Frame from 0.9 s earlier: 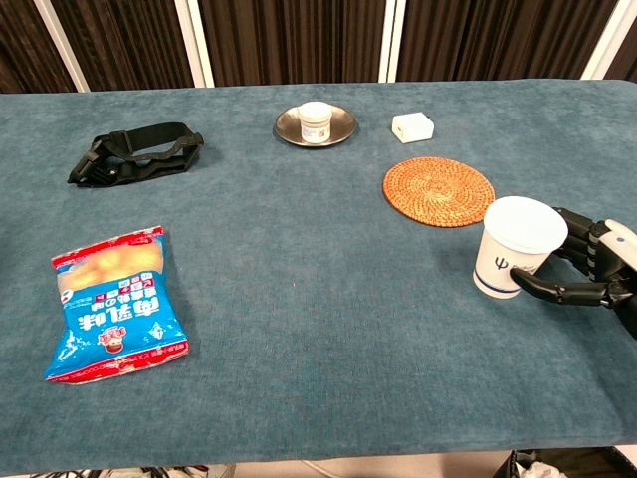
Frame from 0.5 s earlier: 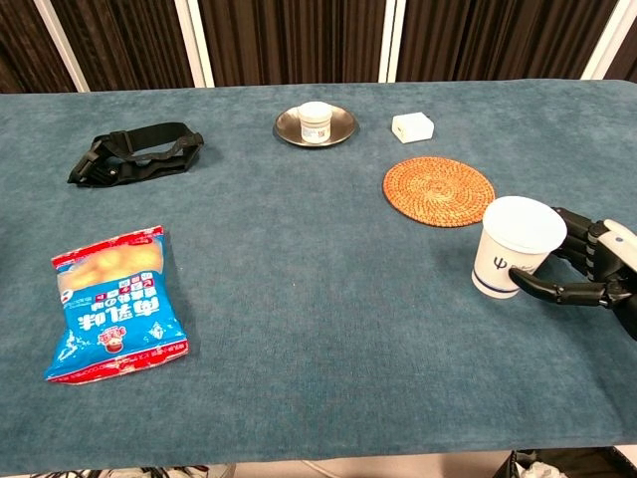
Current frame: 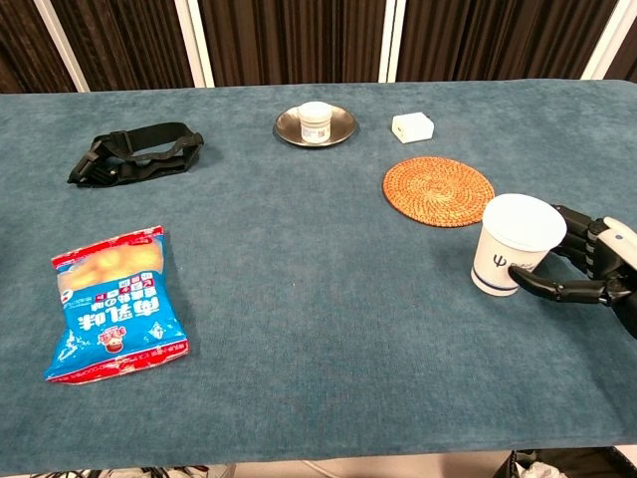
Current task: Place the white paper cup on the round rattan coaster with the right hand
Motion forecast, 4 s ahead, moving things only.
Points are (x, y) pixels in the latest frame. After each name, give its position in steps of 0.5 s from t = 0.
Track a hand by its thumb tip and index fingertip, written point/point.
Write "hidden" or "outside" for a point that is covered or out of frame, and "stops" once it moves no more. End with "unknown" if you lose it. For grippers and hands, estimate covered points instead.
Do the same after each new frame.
white paper cup: (514, 242) (513, 241) (500, 205) (466, 150) (452, 136) (451, 149) (452, 156) stops
black robot hand: (511, 269)/(546, 210) (510, 268)/(545, 209) (497, 234)/(532, 171) (464, 171)/(492, 116) (447, 151)/(477, 105) (445, 164)/(474, 118) (443, 183)/(466, 119) (514, 168)/(530, 85) outside

